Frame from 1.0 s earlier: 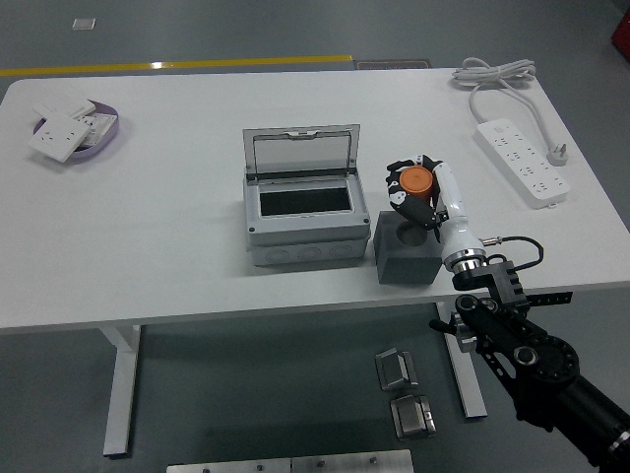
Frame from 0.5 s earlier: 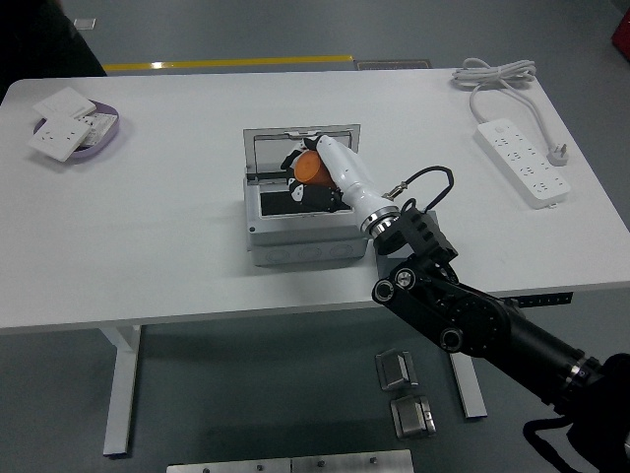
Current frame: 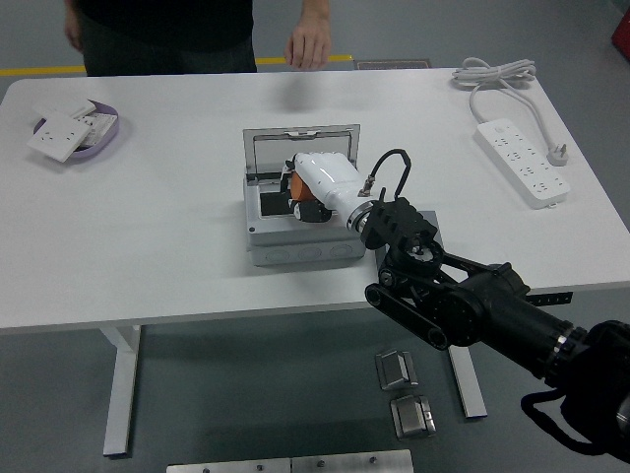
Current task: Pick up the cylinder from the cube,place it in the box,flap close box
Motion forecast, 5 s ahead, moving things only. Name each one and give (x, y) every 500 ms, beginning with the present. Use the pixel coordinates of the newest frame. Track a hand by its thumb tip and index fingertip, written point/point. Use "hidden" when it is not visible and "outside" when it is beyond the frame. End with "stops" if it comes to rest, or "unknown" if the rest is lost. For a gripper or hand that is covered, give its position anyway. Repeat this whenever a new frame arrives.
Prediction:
orange cylinder: (307, 186) (306, 187) (301, 199) (295, 206) stops
transparent box lid: (301, 152) (301, 152) (301, 152) (301, 152) (301, 152) (301, 152) (302, 161) (305, 173) (310, 194) stops
white and black robot hand: (290, 203)/(282, 187) (289, 203)/(281, 188) (282, 208)/(278, 180) (256, 188)/(258, 152) (281, 129)/(289, 98) (314, 145)/(323, 117) (301, 172)/(305, 141) (295, 190)/(299, 157) (316, 191)/(320, 157) (361, 152)/(371, 118) (472, 115)/(491, 88)
human hand on the right: (288, 63)/(296, 69) (282, 150)/(294, 160) (279, 141)/(293, 162) (276, 136)/(292, 165) (275, 136)/(293, 166) (275, 136)/(293, 166) (279, 137)/(292, 166) (279, 139)/(293, 166) (221, 131)/(236, 152) (77, 109)/(94, 118) outside
human hand on the left: (81, 46)/(81, 53) (168, 52)/(159, 60) (162, 43)/(155, 50) (158, 39)/(151, 46) (157, 36)/(150, 43) (156, 35)/(150, 42) (155, 36)/(148, 43) (154, 33)/(149, 39) (144, 30)/(143, 37) outside outside

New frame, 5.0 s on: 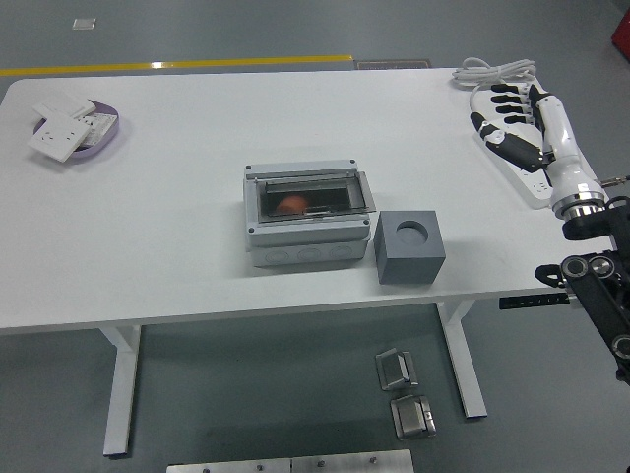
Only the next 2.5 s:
white and black robot hand: (472, 115)/(491, 88) (571, 112)/(594, 95) (577, 111)/(598, 96) (584, 109)/(605, 94) (589, 111)/(610, 97) (593, 114)/(613, 101)

